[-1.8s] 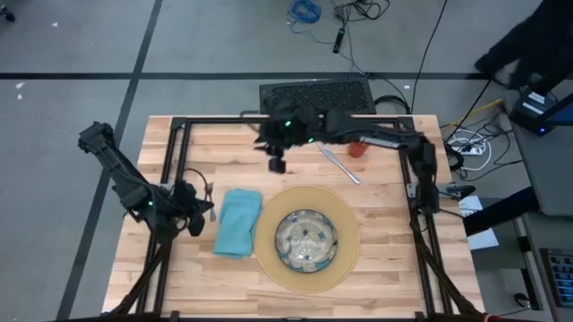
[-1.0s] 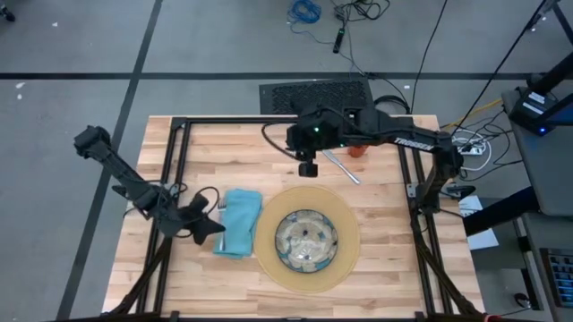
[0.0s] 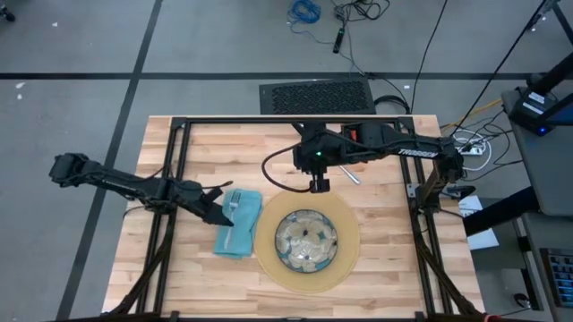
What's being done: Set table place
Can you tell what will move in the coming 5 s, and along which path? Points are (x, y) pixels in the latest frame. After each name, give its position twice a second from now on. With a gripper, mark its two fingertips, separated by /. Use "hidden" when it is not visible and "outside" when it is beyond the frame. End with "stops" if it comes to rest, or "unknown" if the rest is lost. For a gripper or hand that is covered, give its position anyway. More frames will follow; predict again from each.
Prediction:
robot's left gripper: (233, 226)/(233, 226) (234, 232)/(234, 232) (238, 232)/(238, 232) (236, 230)/(237, 229) (233, 229)/(235, 229) (236, 192)/(237, 194) (230, 154)/(231, 158) (218, 134)/(220, 139) (216, 144)/(217, 149) stops
robot's right gripper: (298, 162)/(298, 157) (300, 162)/(299, 157) (304, 168)/(303, 162) (308, 171)/(308, 166) (314, 172)/(313, 167) (318, 171)/(318, 166) (334, 166)/(335, 162) (332, 172)/(333, 168) (333, 172)/(334, 169) (336, 168)/(337, 165) (340, 172)/(342, 169)

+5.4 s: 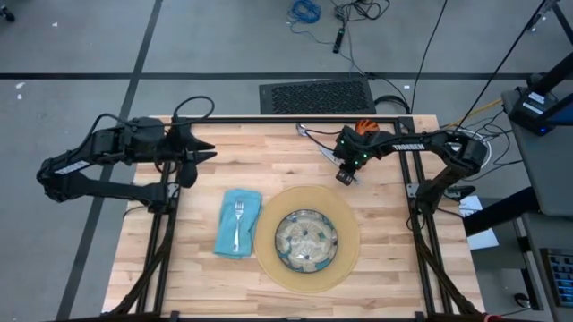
silver table knife: (339, 164) (339, 164) (339, 164) (339, 164) (339, 164) (339, 164) (339, 164) (339, 164) (340, 165) (342, 169) (345, 182)
robot's left gripper: (216, 148)/(217, 153) (220, 149)/(221, 154) (221, 149)/(222, 154) (221, 149)/(222, 154) (222, 154)/(223, 159) (223, 156)/(225, 161) (224, 159)/(225, 164) (224, 161)/(225, 166) (224, 161)/(225, 167) (224, 164)/(225, 170) (226, 169)/(226, 174)
robot's right gripper: (341, 172)/(343, 169) (340, 170)/(342, 168) (341, 170)/(342, 169) (338, 170)/(339, 168) (337, 172)/(339, 170) (336, 170)/(338, 165) (339, 171)/(344, 162) (343, 170)/(348, 162) (345, 171)/(347, 169) (348, 179)/(348, 178) (351, 192)/(351, 192)

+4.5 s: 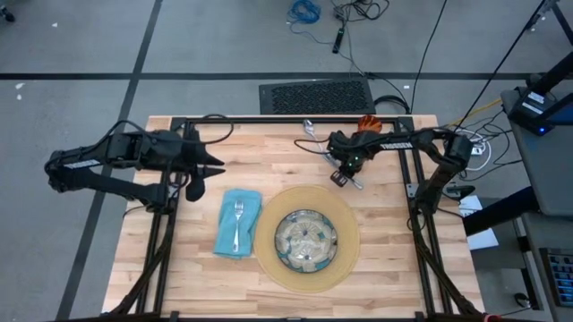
silver table knife: (342, 169) (345, 182) (350, 196) (353, 209) (359, 223) (366, 233) (365, 239) stops
robot's left gripper: (224, 164)/(225, 170) (226, 169)/(226, 174) (223, 168)/(223, 173) (217, 175)/(217, 181) (216, 178)/(216, 184) (216, 181)/(215, 186) (217, 180)/(216, 186) (217, 180)/(216, 186) (225, 174)/(225, 180) (251, 183)/(250, 189) (250, 181)/(249, 186)
robot's right gripper: (348, 179)/(348, 178) (351, 192)/(351, 192) (354, 204)/(355, 204) (357, 221)/(358, 221) (365, 232)/(366, 232) (371, 243)/(371, 243) (366, 248)/(367, 247) (366, 244)/(370, 243) (349, 233)/(352, 232) (330, 190)/(333, 188) (323, 154)/(327, 153)

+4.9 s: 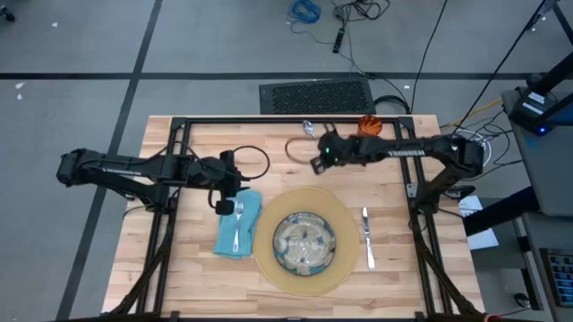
robot's right gripper: (322, 158)/(325, 156) (314, 149)/(317, 148) (314, 138)/(317, 136) (315, 145)/(317, 143) (305, 142)/(307, 140) (313, 137)/(315, 134) (316, 142)/(320, 139) stops

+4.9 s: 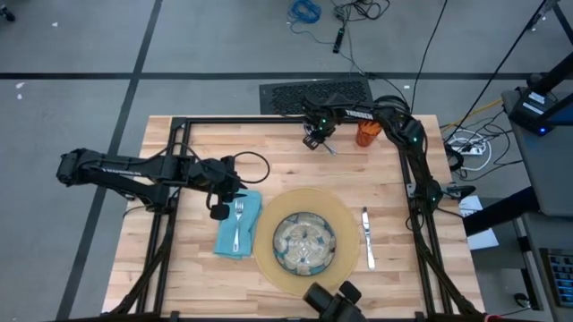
silver spoon: (319, 137) (319, 137) (319, 137) (319, 140) (329, 151) (343, 181) (361, 213) (370, 225) (376, 231) (381, 237) (381, 236)
robot's left gripper: (247, 189)/(246, 195) (247, 189)/(246, 195) (247, 189)/(246, 194) (247, 189)/(246, 195) (243, 190)/(243, 196) (240, 195)/(239, 200) (241, 195)/(240, 200) (241, 197)/(240, 202) (241, 203)/(240, 208) stops
robot's right gripper: (319, 140)/(322, 138) (319, 145)/(321, 143) (319, 144)/(319, 144) (317, 143)/(317, 143) (329, 151)/(329, 151) (343, 178)/(343, 178) (361, 213)/(361, 213) (375, 236)/(375, 236) (382, 239)/(382, 239) (383, 241)/(384, 241) (378, 237)/(382, 236)

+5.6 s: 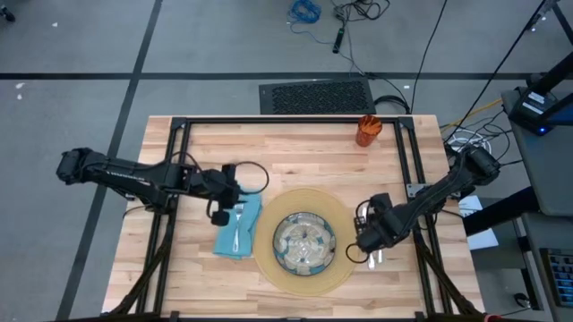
orange cup: (368, 131) (368, 131) (368, 131) (368, 131) (368, 130) (370, 130) (359, 150) (352, 165) (350, 174) stops
robot's left gripper: (248, 196)/(247, 202) (250, 188)/(250, 193) (248, 188)/(248, 193) (247, 188)/(247, 193) (249, 186)/(249, 191) (247, 186)/(247, 191) (238, 189)/(238, 194) (238, 194)/(237, 199) stops
robot's right gripper: (378, 220)/(384, 219) (362, 179)/(367, 176) (358, 139)/(362, 136) (360, 139)/(364, 135) (362, 136)/(366, 132) (362, 138)/(362, 138) (351, 160)/(351, 160) (343, 178)/(343, 178) (341, 188)/(341, 188) stops

